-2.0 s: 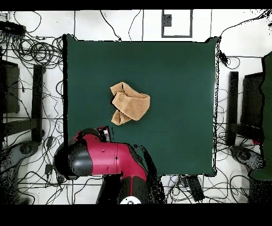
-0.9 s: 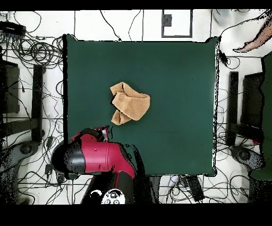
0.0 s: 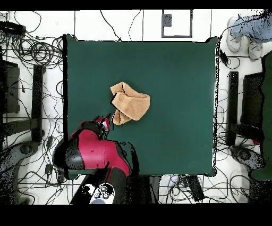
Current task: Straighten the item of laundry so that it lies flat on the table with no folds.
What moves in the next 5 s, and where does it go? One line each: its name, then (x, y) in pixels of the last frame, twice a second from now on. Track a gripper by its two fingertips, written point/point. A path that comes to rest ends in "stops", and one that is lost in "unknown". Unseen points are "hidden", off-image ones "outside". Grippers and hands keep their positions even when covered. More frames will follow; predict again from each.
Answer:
gripper: (102, 114)/(111, 112) (104, 111)/(112, 110) (111, 106)/(119, 105) (112, 99)/(120, 97) (115, 96)/(123, 95) (114, 95)/(122, 94) (111, 90)/(120, 89) (103, 97)/(111, 95) (95, 119)/(103, 117) (98, 123)/(106, 121) (101, 116)/(108, 114)

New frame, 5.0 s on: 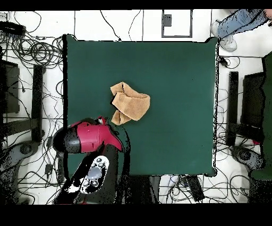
tan towel: (130, 104) (130, 104) (130, 104) (130, 104) (130, 104) (130, 104) (130, 104) (130, 104) (130, 104) (129, 104) (126, 99)
gripper: (99, 121)/(107, 118) (101, 110)/(109, 108) (104, 101)/(113, 99) (107, 97)/(114, 95) (110, 102)/(117, 100) (112, 110)/(119, 108) (113, 110)/(120, 107) (113, 109)/(120, 107) (117, 108)/(117, 108) (116, 108)/(116, 108) (124, 106)/(124, 106)

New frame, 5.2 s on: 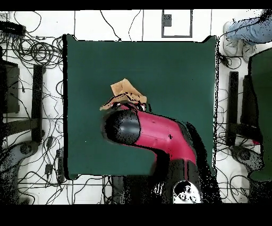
tan towel: (125, 98) (125, 94) (126, 94) (137, 96) (147, 99) (153, 99) (156, 97) (161, 93) (167, 86) (171, 83) (173, 83)
gripper: (132, 105)/(132, 105) (147, 104)/(147, 104) (147, 105)/(147, 105) (160, 104)/(160, 104) (174, 107)/(174, 107) (180, 106)/(180, 106) (186, 102)/(186, 102) (196, 99)/(196, 99) (200, 98)/(200, 98) (206, 96)/(206, 96) (209, 99)/(209, 99)

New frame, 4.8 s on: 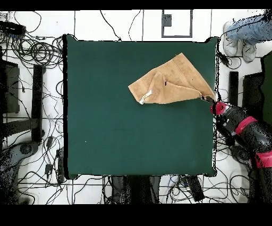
gripper: (209, 98)/(209, 98) (208, 104)/(208, 104) (208, 107)/(208, 107) (210, 107)/(211, 106) (210, 107)/(216, 106) (210, 106)/(216, 105) (201, 99)/(208, 97) (194, 96)/(200, 94) (192, 94)/(198, 91) (197, 89)/(204, 86) (197, 84)/(203, 81)

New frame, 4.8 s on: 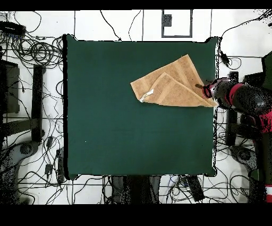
gripper: (198, 84)/(204, 81) (188, 86)/(195, 83) (184, 91)/(190, 87) (181, 103)/(186, 99) (181, 104)/(186, 99) (177, 105)/(181, 101) (178, 106)/(182, 101) (183, 107)/(186, 101) (182, 107)/(184, 100) (177, 108)/(179, 101) (175, 109)/(177, 102)

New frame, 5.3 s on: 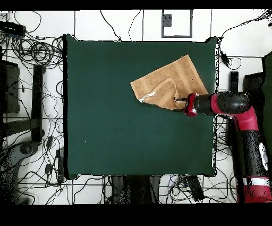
gripper: (174, 111)/(176, 103) (178, 113)/(179, 106) (186, 115)/(188, 107) (189, 116)/(191, 109) (190, 119)/(192, 112) (192, 115)/(195, 109) (194, 105)/(198, 98) (187, 100)/(191, 93) (179, 98)/(183, 92) (175, 97)/(179, 91) (173, 96)/(177, 90)

